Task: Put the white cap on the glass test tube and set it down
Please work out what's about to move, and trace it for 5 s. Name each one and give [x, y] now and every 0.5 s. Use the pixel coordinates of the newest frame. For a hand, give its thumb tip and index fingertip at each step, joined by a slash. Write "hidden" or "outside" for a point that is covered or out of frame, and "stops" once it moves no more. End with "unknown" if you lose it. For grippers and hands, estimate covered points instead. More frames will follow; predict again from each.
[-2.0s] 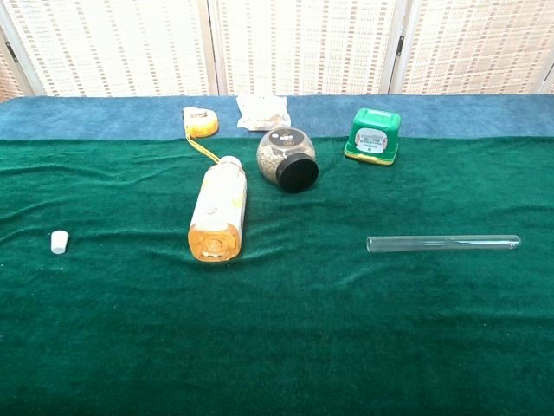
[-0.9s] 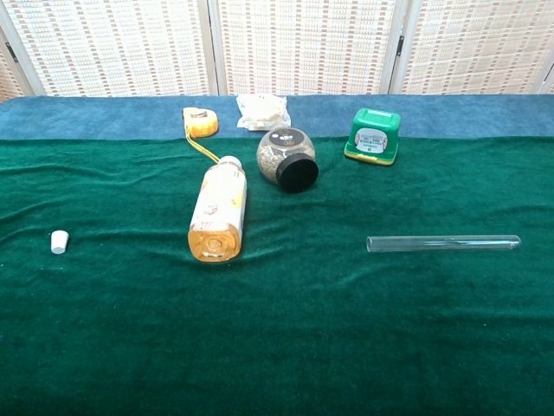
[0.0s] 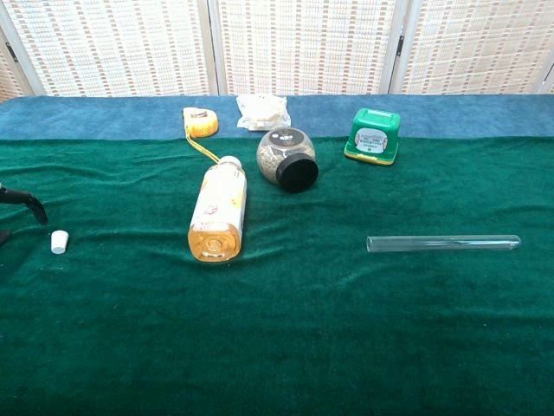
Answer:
white cap: [59, 242] [60, 242] [59, 244] [56, 248] [49, 250] [49, 250] [49, 250] [49, 250] [49, 246] [44, 235] [31, 218]
left robot hand: [9, 234]/[44, 223] [25, 240]/[60, 230] [28, 244]/[64, 235] [20, 248]/[57, 239] [12, 249]/[48, 237] [22, 256]/[48, 227] [36, 254]/[54, 236] [42, 253]/[56, 240] [43, 250]/[54, 237] [39, 239]/[49, 225] [26, 222]/[34, 209]

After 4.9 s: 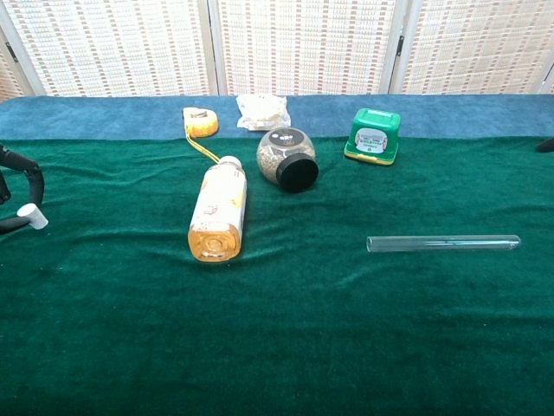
white cap: [32, 216] [26, 227] [27, 234] [26, 237] [22, 241] [21, 216] [55, 140] [97, 90] [129, 89] [144, 96] [155, 102]
glass test tube: [443, 244] [443, 244] [443, 244] [443, 244] [443, 246] [426, 228] [364, 195] [291, 172] [261, 172] [245, 170] [234, 172]
left robot hand: [27, 220]/[36, 206] [21, 231]/[30, 218] [22, 237]/[31, 224] [21, 241]/[30, 227] [17, 245]/[26, 231] [16, 220]/[23, 206] [47, 145]/[55, 128] [86, 96]/[94, 78] [119, 95]/[126, 76] [134, 102]/[142, 82] [145, 107]/[153, 88]
right robot hand: [552, 195]/[537, 149] [481, 247]/[454, 215] [454, 250]/[437, 229] [448, 254]/[431, 235] [441, 257]/[431, 239] [428, 237]/[418, 218] [369, 209]/[365, 189] [295, 187]/[293, 171] [266, 188]/[266, 170] [251, 187]/[252, 169] [239, 189]/[240, 170]

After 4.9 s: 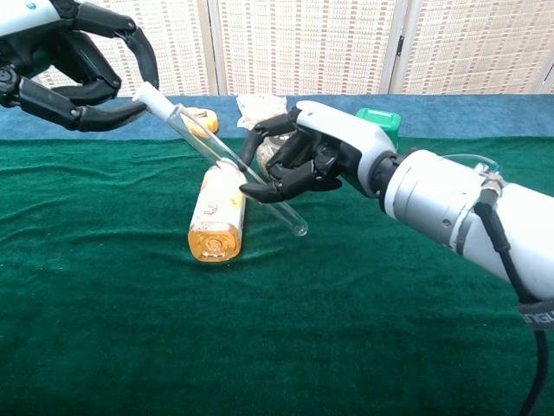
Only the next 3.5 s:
white cap: [155, 101] [156, 103] [161, 113] [168, 126] [197, 154] [291, 223] [330, 252] [334, 260]
glass test tube: [236, 171] [226, 176] [223, 175] [238, 176] [273, 184] [367, 219] [399, 237] [398, 238]
left robot hand: [145, 107]/[152, 88] [147, 107]/[155, 89] [152, 116]/[160, 98] [141, 119]/[167, 82] [120, 124]/[159, 70] [73, 135]/[108, 74] [53, 137]/[84, 79] [48, 140]/[78, 83]
right robot hand: [241, 188]/[242, 169] [231, 192]/[233, 173] [228, 192]/[229, 173] [242, 191]/[244, 172] [277, 197]/[278, 178] [368, 229]/[362, 210] [403, 235]/[388, 222] [412, 221]/[382, 215]

